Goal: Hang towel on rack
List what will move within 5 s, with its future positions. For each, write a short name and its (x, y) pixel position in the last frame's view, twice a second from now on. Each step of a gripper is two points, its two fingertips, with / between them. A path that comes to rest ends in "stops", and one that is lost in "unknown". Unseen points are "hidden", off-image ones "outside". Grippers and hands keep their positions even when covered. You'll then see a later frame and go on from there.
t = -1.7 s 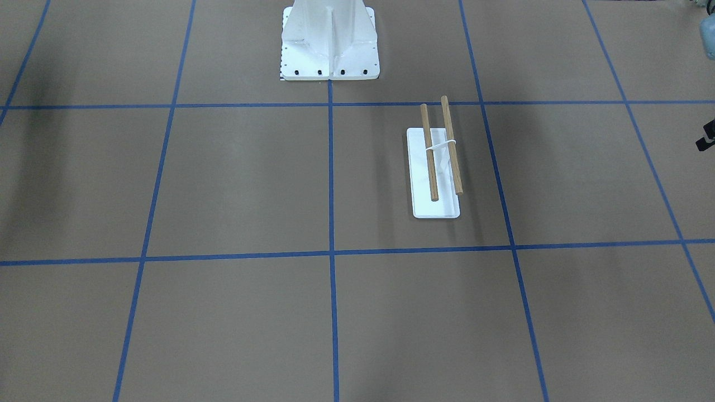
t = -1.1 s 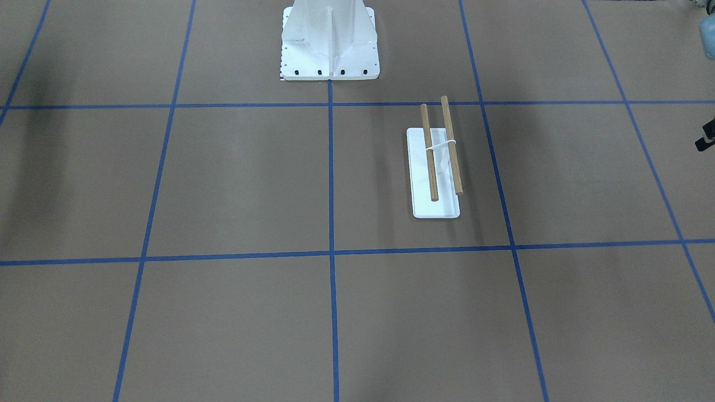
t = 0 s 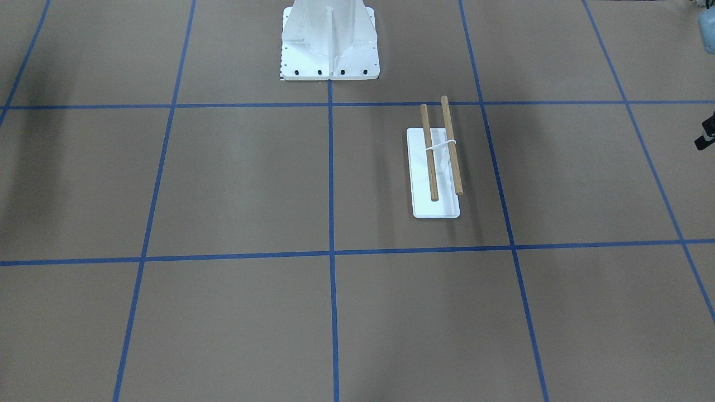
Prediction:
robot's left gripper: outside/(700, 145) outside/(700, 146) outside/(700, 146) outside/(700, 146) outside/(700, 146) outside/(700, 147) outside/(700, 147) outside/(700, 147) outside/(694, 147) outside/(691, 166) (682, 201)/(642, 194)
robot's right gripper: outside outside outside outside outside outside outside outside outside outside (65, 218)/(63, 219)

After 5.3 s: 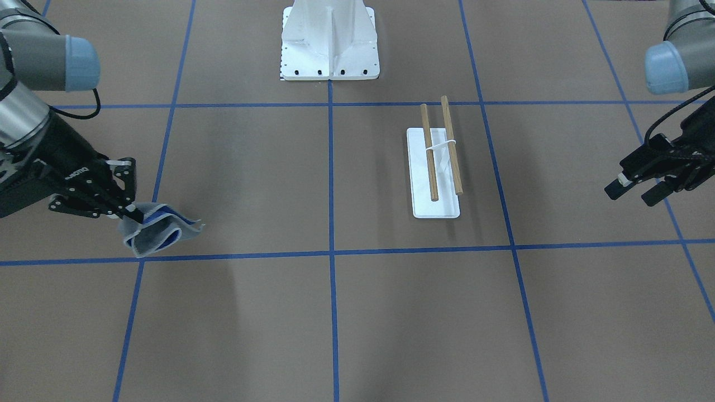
grey and blue towel: (156, 229) (222, 212) (288, 195) (329, 185) (337, 183) (343, 181) (347, 170) (349, 165) stops
robot's left gripper: (645, 201)/(610, 194) (600, 187)/(572, 180) (518, 164)/(497, 168) (454, 154)/(434, 164) (419, 145)/(399, 156) (398, 144)/(376, 155) (394, 155)/(372, 169) (390, 156)/(368, 170) (388, 147)/(367, 161) stops
robot's right gripper: (142, 221)/(140, 222) (246, 200)/(244, 201) (311, 174)/(309, 175) (335, 167)/(333, 169) (345, 167)/(343, 168) (352, 161)/(351, 163) (358, 148)/(357, 149) (363, 144)/(361, 145) stops

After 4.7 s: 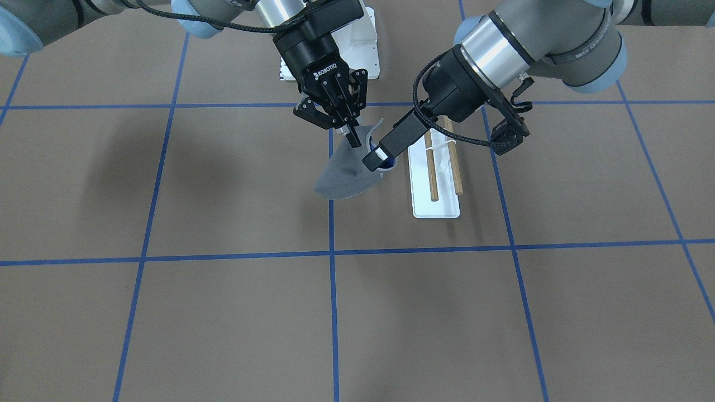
grey and blue towel: (352, 169) (351, 165) (351, 161) (353, 160) (358, 164) (363, 167) (364, 162) (366, 157) (373, 157) (381, 155) (393, 152)
robot's left gripper: (387, 146)/(368, 163) (382, 153)/(369, 166) (376, 158)/(371, 164) (373, 159)/(372, 160) (373, 158)/(373, 159) (378, 157)/(378, 157) (396, 153)/(396, 153) (373, 134)/(373, 134) (384, 135)/(384, 135) (387, 132)/(387, 132) (406, 126)/(406, 126)
robot's right gripper: (362, 146)/(361, 147) (361, 144)/(359, 145) (362, 138)/(361, 140) (363, 138)/(361, 139) (363, 139)/(356, 143) (352, 130)/(316, 151) (287, 144)/(236, 166) (196, 160)/(144, 180) (135, 162)/(85, 178) (69, 158)/(23, 165) (20, 167)/outside

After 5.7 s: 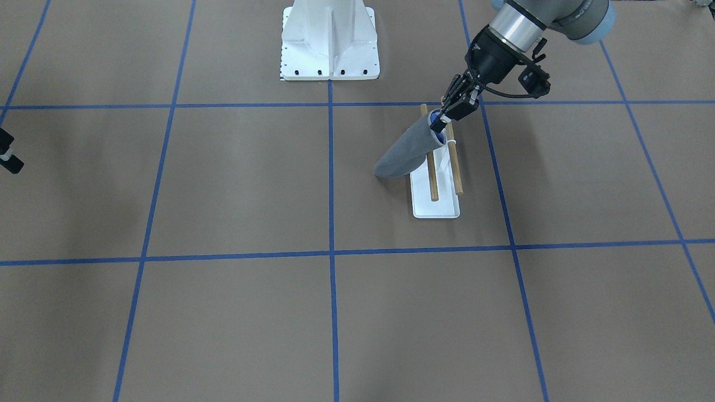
grey and blue towel: (410, 147) (400, 144) (393, 134) (410, 137) (426, 140) (438, 146) (446, 152) (450, 153) (453, 154) (452, 155) (444, 156)
robot's left gripper: (434, 128)/(434, 128) (418, 118)/(418, 118) (404, 106)/(404, 106) (426, 106)/(427, 106) (454, 116)/(454, 116) (478, 134)/(478, 135) (499, 144)/(499, 145) (509, 144)/(510, 145) (515, 147)/(515, 147) (513, 147)/(518, 154) (525, 145)/(531, 158)

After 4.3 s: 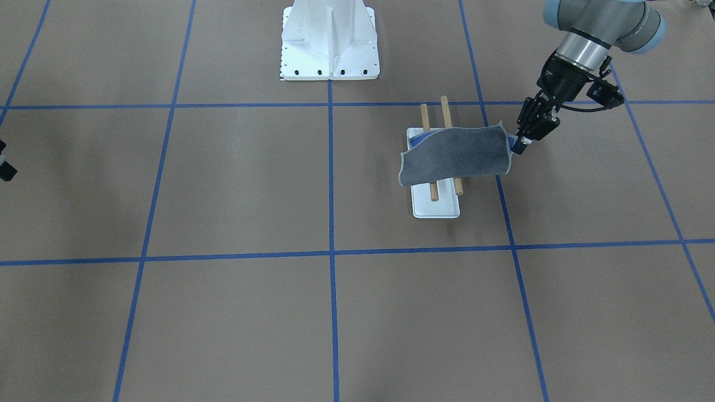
grey and blue towel: (456, 154) (447, 156) (438, 158) stops
robot's left gripper: (515, 149)/(515, 150) (516, 143)/(524, 156) (553, 153)/(553, 163) (648, 173)/(620, 177) outside/(688, 165) outside/(714, 139) outside/(712, 121) outside/(709, 116) outside/(708, 118) outside/(709, 121) outside/(709, 123)
robot's right gripper: (13, 177)/outside (12, 177)/outside outside outside outside outside outside outside outside outside outside

